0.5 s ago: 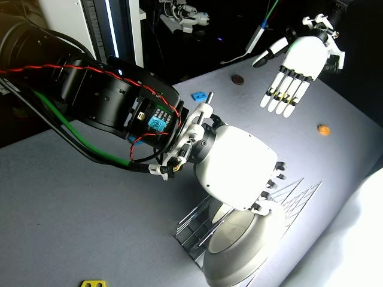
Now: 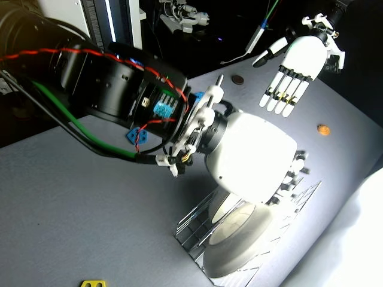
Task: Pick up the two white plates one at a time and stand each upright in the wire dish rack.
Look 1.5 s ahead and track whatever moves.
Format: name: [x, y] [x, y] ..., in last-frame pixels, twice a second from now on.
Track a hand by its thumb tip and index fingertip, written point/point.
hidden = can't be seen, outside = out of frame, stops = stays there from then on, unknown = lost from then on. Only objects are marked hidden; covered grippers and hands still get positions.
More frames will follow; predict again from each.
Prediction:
white plate: [246, 236] [239, 233] [236, 231] [236, 231]
left robot hand: [251, 187]/[288, 194] [267, 136]/[309, 144] [256, 119]/[299, 136] [218, 132]/[257, 161]

